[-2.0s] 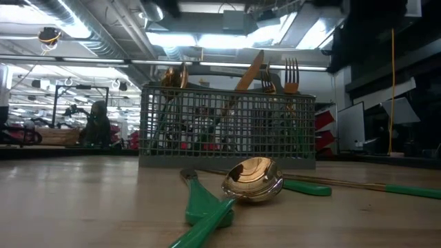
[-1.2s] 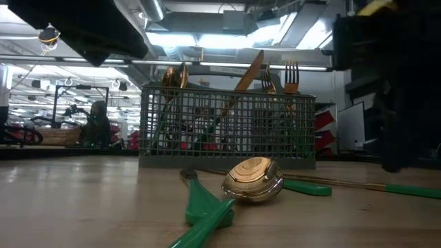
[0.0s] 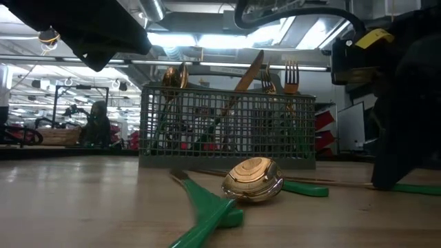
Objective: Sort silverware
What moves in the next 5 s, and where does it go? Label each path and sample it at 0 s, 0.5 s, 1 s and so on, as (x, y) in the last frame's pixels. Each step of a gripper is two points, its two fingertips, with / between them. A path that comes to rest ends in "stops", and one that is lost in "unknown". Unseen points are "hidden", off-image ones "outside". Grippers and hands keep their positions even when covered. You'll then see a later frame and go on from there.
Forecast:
gold knife with green handle: (367, 185) (367, 185) (377, 183) (381, 183) (379, 187) stops
gold knife with green handle: (261, 183) (260, 183) (260, 183) (260, 183) (260, 183) (255, 183) (254, 183) (250, 184) stops
robot's left gripper: (147, 46)/(144, 40) (147, 47)/(144, 40) (146, 46)/(143, 40) (145, 47)/(142, 41) (145, 48)/(142, 42) (145, 47)/(142, 41) (145, 47)/(142, 41) (137, 26)/(133, 19) (122, 2)/outside (122, 5)/outside (120, 12)/(113, 3)
robot's right gripper: (370, 191)/(369, 191) (366, 191)/(366, 190) (390, 178)/(388, 177) (401, 187)/(397, 185) (402, 187)/(392, 185) (405, 206)/(402, 204) (400, 193)/(397, 191) (393, 179)/(392, 179) (408, 181)/(401, 180) (392, 177)/(384, 178) (373, 176)/(368, 175)

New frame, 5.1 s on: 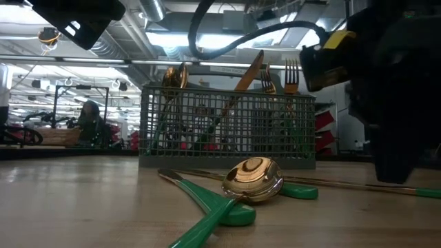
gold knife with green handle: (378, 187) (377, 186) (376, 185) (376, 186) (374, 186) (367, 184) (361, 183) stops
robot's left gripper: (120, 12)/(113, 3) (119, 12)/(113, 4) (119, 13)/(113, 5) (119, 13)/(113, 5) (119, 14)/(113, 6) (119, 13)/(113, 5) (116, 11)/(110, 3) (114, 10)/(107, 1) (111, 20)/(104, 14) (108, 31)/(101, 26) (107, 31)/(100, 25)
robot's right gripper: (381, 178)/(374, 176) (377, 186)/(373, 183) (385, 189)/(384, 187) (384, 189)/(382, 188) (376, 188)/(375, 187) (364, 184)/(363, 183) (331, 170)/(331, 170) (368, 159)/(367, 159) (358, 162)/(360, 161) (352, 177)/(356, 175) (353, 187)/(355, 185)

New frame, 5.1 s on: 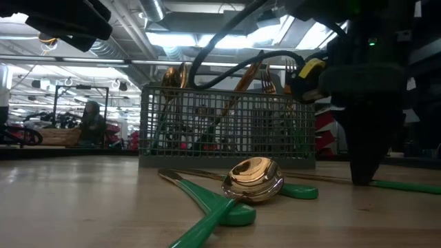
gold knife with green handle: (361, 183) (361, 183) (361, 182) (347, 159) (334, 183) (334, 183) (334, 183) (332, 183) (331, 183) (329, 180) (327, 179)
gold knife with green handle: (248, 184) (248, 184) (248, 184) (248, 184) (248, 184) (248, 184) (248, 184) (242, 183) (238, 182) stops
robot's left gripper: (106, 31)/(99, 25) (105, 32)/(97, 27) (105, 22)/(97, 16) outside outside outside outside outside outside outside outside
robot's right gripper: (356, 192)/(358, 190) (360, 195)/(360, 195) (351, 180)/(351, 179) (320, 152)/(321, 152) (283, 121)/(283, 121) (300, 152)/(304, 153) (308, 183)/(311, 180) (312, 191)/(313, 190) (313, 192)/(314, 191) (306, 175)/(306, 174) (305, 173)/(306, 172)

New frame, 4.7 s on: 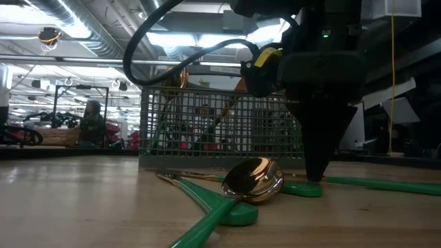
gold knife with green handle: (328, 179) (326, 179) (322, 181) (322, 181) (322, 181) (322, 181) (322, 181) (322, 182) (321, 182) (319, 182) (317, 183)
robot's left gripper: outside outside outside (118, 22)/(114, 17) (166, 80)/(164, 75) (181, 88)/(180, 88) (214, 129)/(214, 129) (224, 129)/(221, 130) (224, 128)/(219, 130) (228, 133)/(221, 135) (227, 167)/(220, 174)
robot's right gripper: (304, 173)/(305, 173) (304, 171)/(305, 171) (279, 130)/(279, 130) (288, 130)/(289, 131) (300, 126)/(300, 126) (299, 153)/(301, 152) (313, 182)/(313, 179) (313, 188)/(313, 187) (311, 190)/(311, 189) (303, 187)/(303, 188) (291, 181)/(291, 181)

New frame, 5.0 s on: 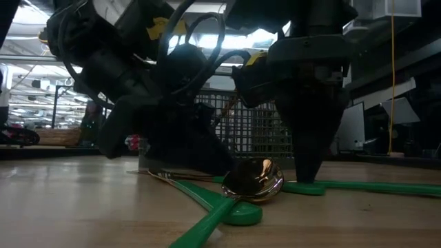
gold knife with green handle: (317, 183) (317, 184) (316, 184) (309, 182) (300, 179) (293, 176) (283, 172) (263, 167) (241, 126) (218, 85) (197, 49)
gold spoon with green handle: (230, 202) (224, 201) (217, 201) stops
gold knife with green handle: (206, 198) (200, 199) (193, 199) stops
robot's left gripper: (227, 167)/(220, 174) (218, 172)/(208, 178) (223, 166)/(212, 173) (225, 164)/(215, 171) (223, 159)/(212, 166) (216, 123)/(207, 127) (161, 57)/(147, 51) (127, 33)/(114, 27) (104, 34)/(92, 31) outside outside
robot's right gripper: (291, 181)/(291, 181) (291, 180)/(292, 181) (292, 180)/(292, 180) (287, 178)/(288, 179) (276, 170)/(277, 171) (273, 169)/(274, 170) (262, 164)/(263, 166) (242, 159)/(243, 161) (231, 149)/(232, 151) (190, 85)/(191, 87) (174, 26)/(175, 27)

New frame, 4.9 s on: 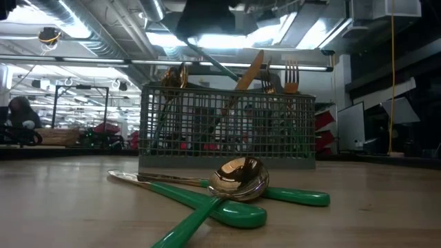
gold knife with green handle: (201, 52) (188, 42) (189, 65) (193, 83) (196, 101) stops
gold spoon with green handle: (216, 201) (216, 201) (216, 201) (216, 201) (216, 201) (216, 201) (216, 201) (212, 201) (207, 200) (193, 189) (141, 136)
robot's left gripper: outside outside outside outside outside (80, 1)/outside (144, 18)/(130, 0) (225, 119)/(222, 107) (239, 171)/(240, 163) (243, 167)/(243, 166) (246, 60)/(246, 60)
robot's right gripper: (176, 35)/(178, 37) (179, 30)/(180, 30) (182, 59)/(184, 60) (186, 71)/(188, 71) (191, 70)/(197, 70) (200, 8)/(202, 24) (275, 25)/(268, 38) (343, 4)/(327, 15) outside/(330, 4) outside/(327, 4) outside/(319, 7)

